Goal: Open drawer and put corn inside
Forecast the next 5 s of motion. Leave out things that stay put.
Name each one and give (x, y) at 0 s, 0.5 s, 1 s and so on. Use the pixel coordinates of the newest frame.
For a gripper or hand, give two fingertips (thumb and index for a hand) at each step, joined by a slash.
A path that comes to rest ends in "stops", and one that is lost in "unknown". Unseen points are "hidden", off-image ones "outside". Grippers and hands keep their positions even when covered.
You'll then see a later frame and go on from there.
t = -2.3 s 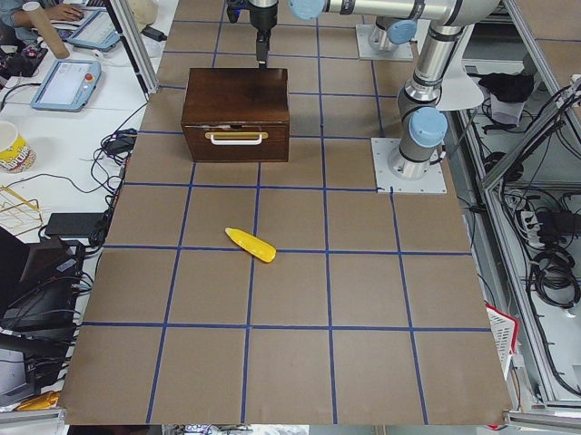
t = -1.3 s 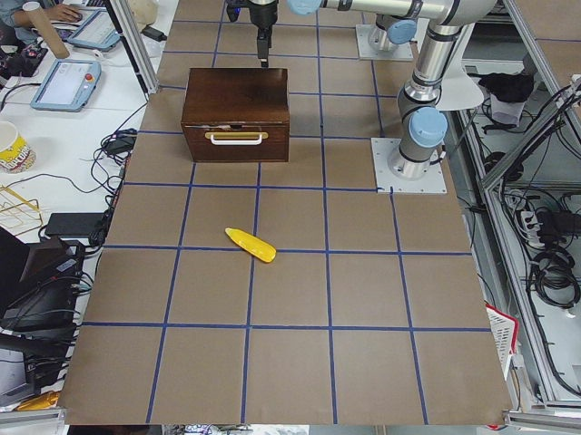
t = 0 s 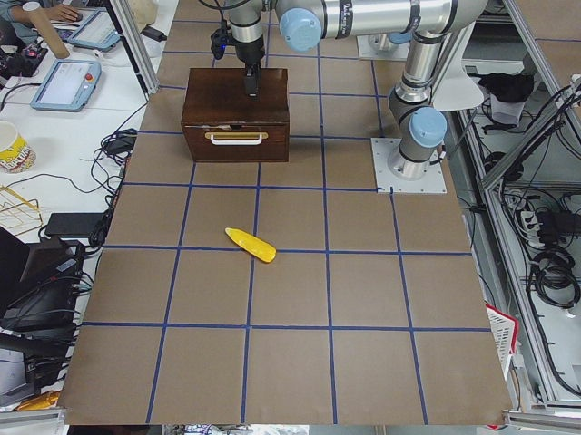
robot's left gripper: (255, 99)/(258, 79) (248, 129)/(250, 106) (241, 150)/(243, 125) (236, 160)/(237, 136) (236, 163)/(236, 138) (237, 164)/(237, 140) (237, 164)/(238, 140) (238, 162)/(239, 137) (239, 163)/(239, 138) (238, 165)/(239, 141) (238, 167)/(239, 142)

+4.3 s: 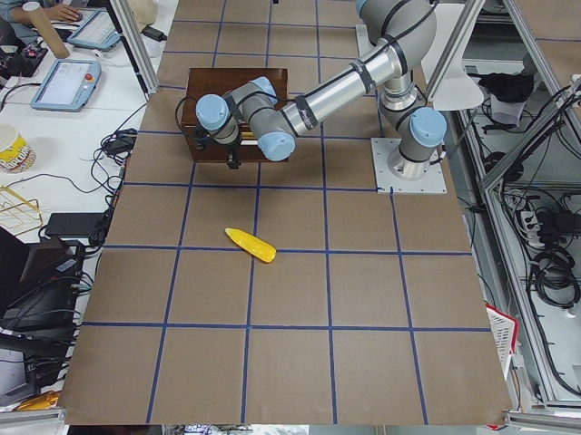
wooden drawer with white handle: (236, 125) (236, 125) (236, 125) (236, 126) (236, 129) (236, 133) (236, 138) (236, 143) (236, 146) stops
robot's left gripper: (238, 164)/(239, 139) (238, 167)/(239, 142) (238, 167)/(238, 143) (236, 169)/(236, 144) (235, 172)/(236, 147) (235, 176)/(235, 152) (235, 183)/(235, 158) (237, 189)/(235, 164) (239, 195)/(237, 170) stops

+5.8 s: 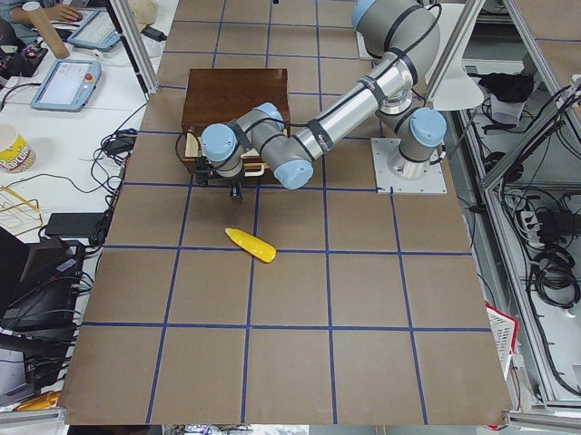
yellow corn cob: (251, 245) (251, 245) (251, 245) (251, 245) (251, 245) (251, 245) (251, 245) (250, 245) (248, 244) (246, 244) (241, 230)
human hand: (74, 19)/(82, 15) (74, 19)/(82, 15) (74, 19)/(82, 15) (74, 19)/(82, 15) (74, 19)/(82, 15) (74, 19)/(82, 15) (74, 19)/(82, 15) (77, 17)/(84, 13) (81, 13)/(89, 9) (85, 9)/(93, 5) (87, 7)/(95, 4)
robot's left gripper: (240, 199)/(237, 173) (239, 199)/(237, 173) (241, 203)/(242, 178) (245, 222)/(252, 198) (249, 248)/(259, 223) (248, 257)/(258, 233) (250, 259)/(259, 236) (252, 257)/(257, 240) (252, 254)/(256, 244) (250, 254)/(254, 243) (244, 242)/(246, 235)

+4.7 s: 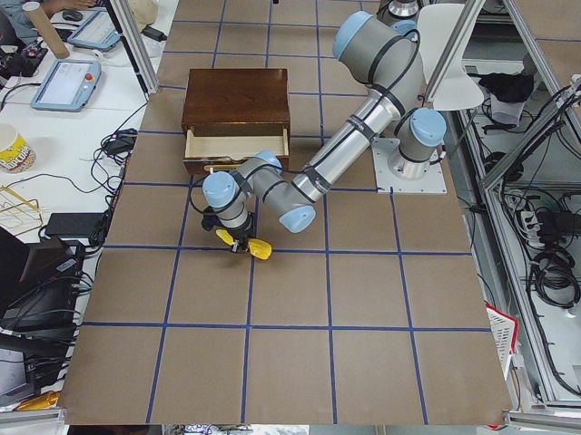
yellow corn cob: (245, 244) (238, 218) (233, 193) (230, 168) (227, 144) (228, 139) (231, 143) (233, 148) stops
robot's left gripper: (248, 250)/(251, 241) (240, 231)/(243, 224) (237, 195)/(239, 188) (233, 160)/(233, 154) (232, 141)/(231, 135) (236, 144)/(235, 138) (236, 148)/(235, 135) (235, 144)/(234, 123) (240, 114)/(238, 94) (256, 74)/(258, 55) (274, 65)/(276, 47)

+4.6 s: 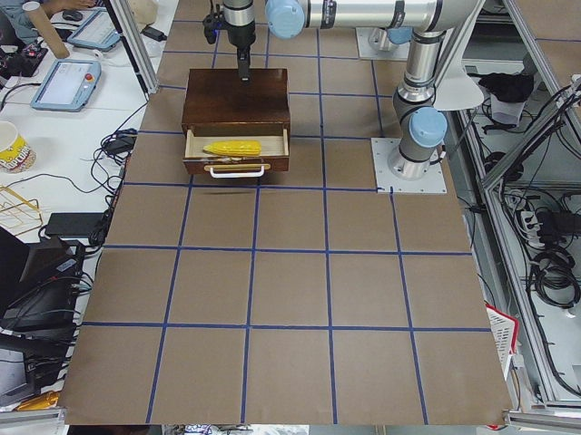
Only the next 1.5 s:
robot's left gripper: (262, 71)/(264, 52) (275, 65)/(276, 46) (265, 65)/(268, 47) (267, 68)/(269, 50)

